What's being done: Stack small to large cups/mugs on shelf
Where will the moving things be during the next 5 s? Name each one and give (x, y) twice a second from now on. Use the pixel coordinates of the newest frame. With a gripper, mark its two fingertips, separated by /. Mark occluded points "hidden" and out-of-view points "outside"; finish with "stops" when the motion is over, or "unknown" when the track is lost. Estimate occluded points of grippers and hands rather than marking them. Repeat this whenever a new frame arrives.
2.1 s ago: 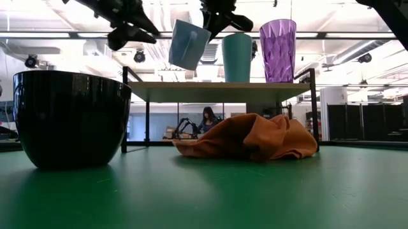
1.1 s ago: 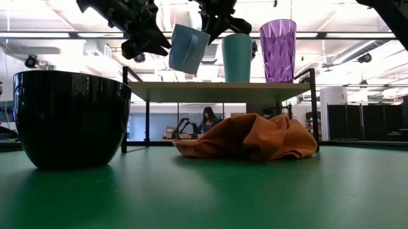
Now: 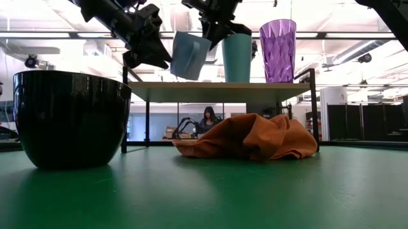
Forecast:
blue-gray mug: (190, 55) (191, 56) (191, 62) (190, 64) (188, 64) (188, 64) (196, 66) (199, 66) stops
robot's left gripper: (168, 66)/(170, 60) (169, 65)/(172, 59) (169, 64)/(172, 59) (169, 65)/(172, 60) (169, 66)/(171, 60) (168, 67)/(171, 62) (178, 76)/(181, 73) (170, 72)/(173, 68) (106, 66)/(109, 60) (78, 75)/(80, 68) (80, 91)/(84, 85)
robot's right gripper: (203, 52)/(204, 53) (204, 53)/(205, 53) (201, 52)/(205, 54) (201, 51)/(207, 55) (198, 46)/(204, 49) (197, 21)/(202, 24) (199, 21)/(204, 23) (203, 24)/(208, 26) (203, 24)/(208, 27) (208, 7)/(212, 11) outside

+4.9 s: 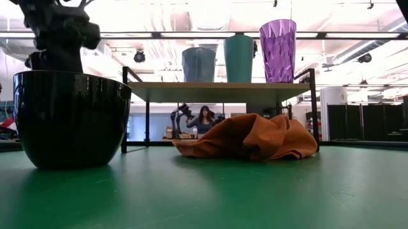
glossy black mug: (72, 118) (72, 118) (72, 118) (72, 118) (42, 111) (37, 111) (64, 106) (87, 106) (107, 111) (107, 111) (114, 113)
robot's left gripper: (79, 85)/(83, 80) (81, 106)/(85, 98) (97, 112)/(99, 104) (100, 124)/(100, 115) (53, 124)/(49, 111) (9, 132)/(2, 118) (30, 114)/(23, 95) outside (73, 111)/(70, 97) (67, 125)/(64, 113) (68, 119)/(64, 102)
robot's right gripper: outside (214, 12)/(214, 12) (153, 29)/(153, 29) (154, 29)/(154, 29) (158, 50)/(158, 50) (144, 57)/(144, 57) (149, 65)/(149, 65) (170, 64)/(170, 64) (178, 62)/(178, 62) (189, 79)/(189, 79) (180, 90)/(180, 90)

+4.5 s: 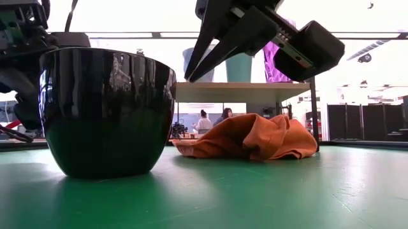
glossy black mug: (107, 111) (114, 113) (121, 114) (126, 114) (126, 114) (126, 114) (124, 114) (122, 113) (115, 113) (117, 113) (118, 113)
robot's left gripper: (67, 125)/(64, 113) (68, 119)/(64, 102) (56, 111)/(50, 92) (76, 127)/(74, 118) (125, 113)/(126, 105) (146, 113)/(146, 104) (142, 123)/(140, 112) (98, 127)/(93, 116) (80, 125)/(73, 112) (107, 119)/(102, 110) (106, 125)/(102, 116)
robot's right gripper: (189, 79)/(189, 79) (180, 90)/(180, 90) (176, 97)/(176, 97) (191, 73)/(191, 73) (164, 37)/(164, 37) (170, 20)/(170, 20) (168, 25)/(168, 25) (161, 58)/(161, 58) (156, 75)/(156, 75) (211, 59)/(211, 59) (174, 98)/(174, 98)

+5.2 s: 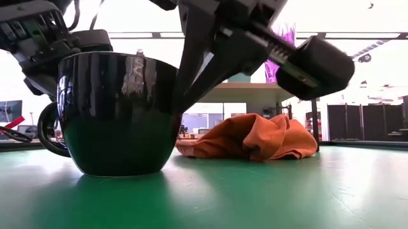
glossy black mug: (118, 113) (111, 118) (119, 119) (129, 120) (130, 120) (130, 120) (130, 120) (130, 120) (125, 119) (103, 114) (130, 44)
robot's left gripper: (97, 124)/(93, 113) (69, 123)/(63, 109) (79, 118)/(74, 104) (79, 118)/(74, 105) (74, 111)/(75, 99) (91, 69)/(95, 59) (99, 84)/(105, 72) (107, 86)/(115, 75) (97, 108)/(105, 99) (99, 112)/(100, 112) (130, 34)/(130, 34)
robot's right gripper: (175, 111)/(175, 111) (167, 118)/(167, 118) (175, 115)/(175, 115) (180, 118)/(182, 119) (183, 120)/(198, 126) (204, 91)/(231, 101) (252, 50)/(281, 60) (259, 46)/(288, 57) (258, 46)/(288, 57) (260, 47)/(289, 57) (264, 49)/(293, 58)

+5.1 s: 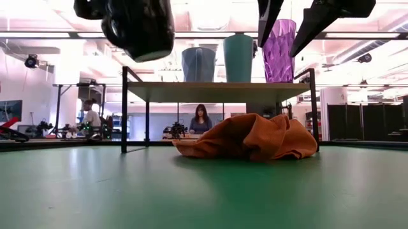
glossy black mug: (138, 27) (152, 45) (157, 62) (156, 64) (156, 63) (158, 65) stops
robot's left gripper: (132, 32)/(132, 32) (138, 45)/(138, 45) (143, 63)/(144, 63) (138, 61)/(139, 61) (138, 61)/(139, 61) (138, 67)/(139, 66) (139, 62)/(147, 59) outside outside outside outside
robot's right gripper: (263, 49)/(291, 58) (269, 41)/(295, 49) (265, 40)/(289, 46) (266, 40)/(288, 45) (266, 40)/(287, 45) (266, 41)/(287, 44) (266, 41)/(287, 44) outside outside outside outside

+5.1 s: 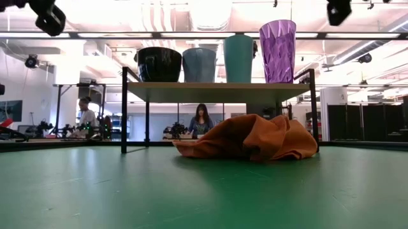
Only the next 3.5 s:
robot's left gripper: outside (92, 50)/(87, 39) (106, 68)/(104, 62) (108, 76)/(105, 70) (108, 78)/(105, 73) stops
robot's right gripper: outside outside/(342, 8) (351, 35)/(331, 56) (345, 50)/(327, 69) stops

